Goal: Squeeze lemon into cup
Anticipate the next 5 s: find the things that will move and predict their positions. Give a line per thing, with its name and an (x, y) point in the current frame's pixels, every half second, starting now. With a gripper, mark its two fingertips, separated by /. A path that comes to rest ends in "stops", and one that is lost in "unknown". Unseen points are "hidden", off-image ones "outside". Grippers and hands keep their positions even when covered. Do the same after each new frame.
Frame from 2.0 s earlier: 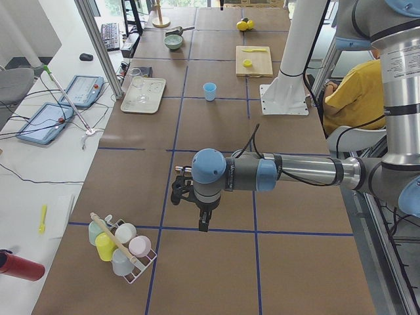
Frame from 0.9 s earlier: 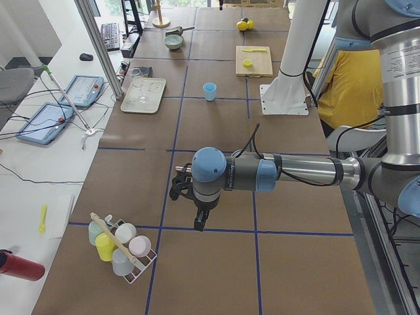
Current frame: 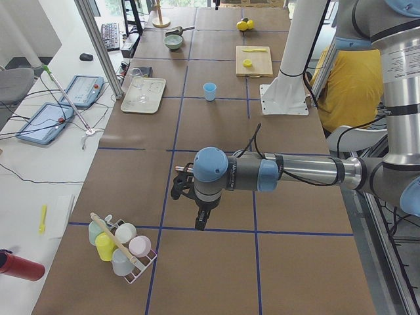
robot's right gripper: (217, 11)/(215, 5) (208, 13)/(206, 7) (211, 24)/(207, 19) (221, 42)/(218, 36) (233, 56)/(230, 49) (240, 62)/(238, 55) (244, 65)/(242, 58) (246, 67)/(243, 60) stops

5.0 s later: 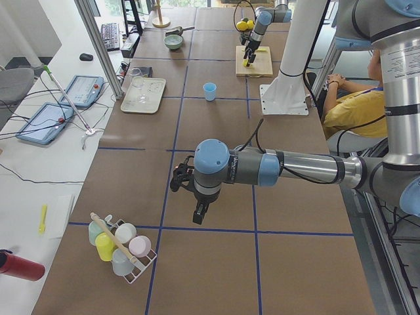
yellow lemon half: (247, 63) (246, 63) (246, 62) (246, 59) (243, 60) (235, 62) (220, 64) (215, 71) (210, 77) (207, 81) (209, 83)
robot's right gripper: (246, 68)/(244, 61) (246, 68)/(244, 61) (245, 67)/(244, 62) (245, 63)/(243, 58) (241, 65)/(240, 60) (233, 64)/(233, 58) (215, 69)/(216, 63) (203, 79)/(204, 73) (203, 84)/(203, 77) (204, 86)/(205, 79) (206, 87)/(206, 79)

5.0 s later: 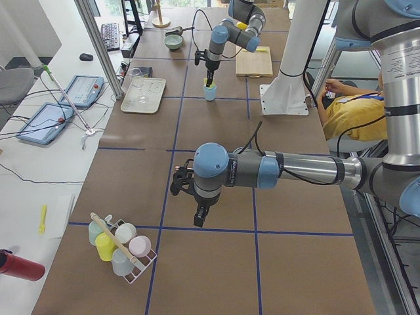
robot's left gripper: (201, 222)/(209, 199) (201, 223)/(209, 200) (200, 220)/(207, 197) (196, 206)/(203, 186) (182, 198)/(191, 179) (167, 187)/(180, 170) (149, 160)/(166, 148) (154, 152)/(167, 138) (163, 163)/(173, 150) (171, 169)/(177, 157) (175, 171)/(179, 161)
robot's right gripper: (206, 87)/(206, 79) (206, 87)/(206, 77) (199, 73)/(199, 64) (201, 42)/(198, 35) (209, 18)/(207, 11) (215, 7)/(214, 1) (218, 7)/(217, 1) stops

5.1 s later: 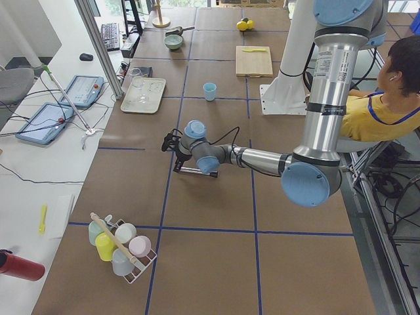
steel muddler with black tip: (196, 171) (196, 171) (196, 171) (196, 169) (194, 156) (192, 143) (191, 127) (194, 104) (197, 81) (201, 68) (205, 68)
robot's left gripper: (175, 171)/(179, 163) (176, 173)/(180, 165) (177, 173)/(181, 165) (178, 173)/(181, 166) (179, 171)/(181, 167) (176, 148)/(178, 144) (174, 109)/(178, 106) (175, 78)/(179, 76) (183, 59)/(188, 57) (192, 52)/(197, 51) (198, 53)/(202, 51)

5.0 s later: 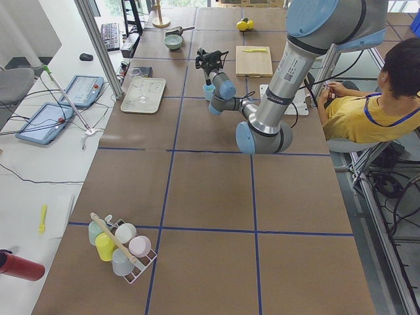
steel muddler with black tip: (205, 68) (206, 74) (208, 77) (207, 76) (203, 73) (200, 73) (197, 93) (194, 114) (192, 134) (195, 153) (196, 163)
robot's left gripper: (198, 53)/(202, 51) (199, 60)/(203, 58) (201, 67)/(205, 65) (200, 59)/(204, 57) (195, 50)/(199, 48) (188, 63)/(191, 61) (181, 84)/(184, 83) (175, 115)/(178, 113) (177, 144)/(178, 141) (178, 161)/(180, 158) (179, 165)/(180, 161)

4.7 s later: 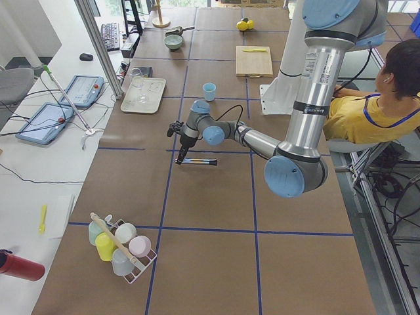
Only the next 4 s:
robot's left gripper: (178, 164)/(180, 161) (178, 165)/(181, 159) (171, 156)/(178, 145) (152, 175)/(167, 163) (162, 221)/(178, 203) (194, 239)/(202, 216) (196, 234)/(201, 210) (196, 232)/(201, 207) (200, 229)/(205, 205)

